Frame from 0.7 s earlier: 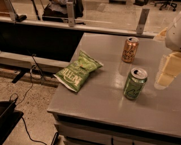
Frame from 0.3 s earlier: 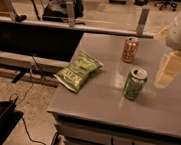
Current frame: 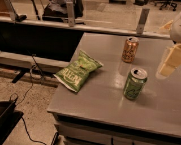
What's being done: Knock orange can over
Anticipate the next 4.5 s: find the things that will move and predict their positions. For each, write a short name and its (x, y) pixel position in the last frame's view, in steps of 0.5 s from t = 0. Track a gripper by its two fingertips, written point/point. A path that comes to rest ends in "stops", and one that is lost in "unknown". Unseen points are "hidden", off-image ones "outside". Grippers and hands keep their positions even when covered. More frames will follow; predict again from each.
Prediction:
orange soda can: (130, 50) (130, 50) (130, 50) (130, 50) (130, 48) (130, 46) (131, 46) (132, 45) (136, 50) (139, 55)
robot gripper: (160, 77)/(159, 30) (154, 60)/(158, 24) (144, 53)/(152, 23) (136, 53)/(145, 28) (131, 52)/(138, 34) (129, 50)/(135, 39) (130, 49)/(135, 39) (132, 49)/(136, 38) (136, 54)/(138, 42) (139, 59)/(140, 47)

